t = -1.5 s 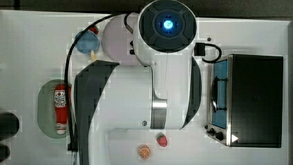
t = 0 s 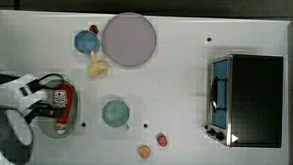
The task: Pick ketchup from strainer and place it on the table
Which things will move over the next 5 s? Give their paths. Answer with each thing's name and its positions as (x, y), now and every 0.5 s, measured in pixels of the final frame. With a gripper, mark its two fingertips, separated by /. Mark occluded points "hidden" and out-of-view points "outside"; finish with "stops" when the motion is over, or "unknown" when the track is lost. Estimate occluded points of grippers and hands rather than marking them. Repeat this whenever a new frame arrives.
red ketchup bottle: (63, 108) (63, 108) (63, 108) (63, 107) (63, 107) (62, 107) (59, 105) (57, 101) (78, 88) hidden hidden
gripper: (60, 110)/(32, 105) (40, 118)/(12, 118) (58, 109)/(34, 111) (66, 108)/(44, 108) (71, 109)/(51, 108) (66, 108)/(53, 108) (60, 112)/(46, 110) (53, 105)/(36, 103) (79, 95)/(62, 93) (135, 72)/(118, 70) (183, 87)/(167, 82)

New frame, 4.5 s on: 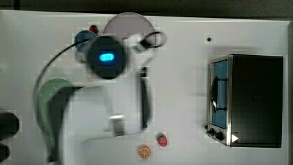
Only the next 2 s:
gripper: (133, 73)/(115, 71) (182, 86)/(166, 81) (170, 96)/(155, 92) (160, 101)/(141, 97) (168, 97)/(147, 91)

